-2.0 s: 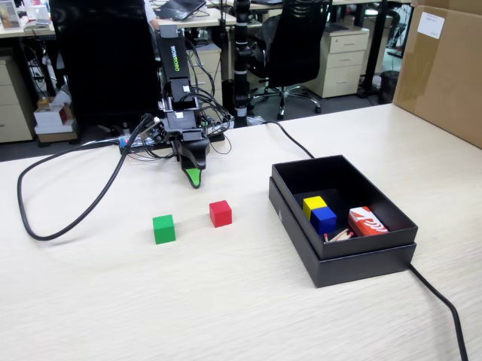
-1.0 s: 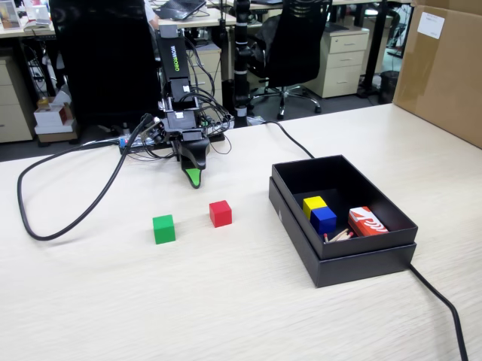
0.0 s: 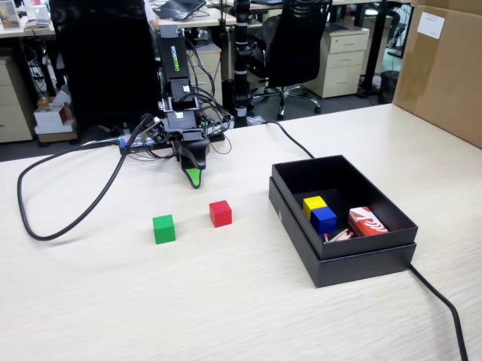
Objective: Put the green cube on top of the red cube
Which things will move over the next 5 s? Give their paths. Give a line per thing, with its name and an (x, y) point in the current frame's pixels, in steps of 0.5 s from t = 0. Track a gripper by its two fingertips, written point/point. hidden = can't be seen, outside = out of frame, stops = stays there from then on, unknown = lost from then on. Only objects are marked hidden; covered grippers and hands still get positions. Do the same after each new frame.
green cube: (164, 229) (164, 229) (164, 229) (164, 229) (164, 229) (164, 229) (164, 228) (167, 222) (184, 209) (202, 196) (214, 188)
black robot gripper: (196, 187)/(202, 168) (197, 187)/(204, 169) (189, 169)/(194, 166) (163, 182)/(170, 182) (153, 210)/(156, 215) (162, 225)/(164, 236) (163, 226)/(162, 240) (166, 224)/(165, 236) (183, 211)/(182, 223) (200, 198)/(200, 210) (212, 190)/(212, 202)

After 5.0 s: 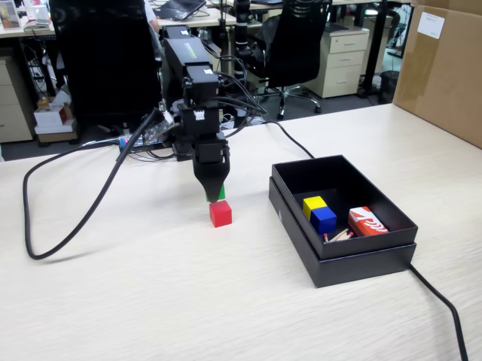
green cube: (214, 188) (220, 196) (220, 199) stops
black robot gripper: (212, 190)/(212, 202) (218, 197)/(219, 209) (218, 199)/(219, 211) (220, 200)/(222, 216) (215, 192)/(220, 206) (202, 170)/(210, 174) (195, 163)/(203, 162) (199, 178)/(203, 177) (203, 186)/(207, 178) (205, 185)/(211, 171) (206, 185)/(213, 168)

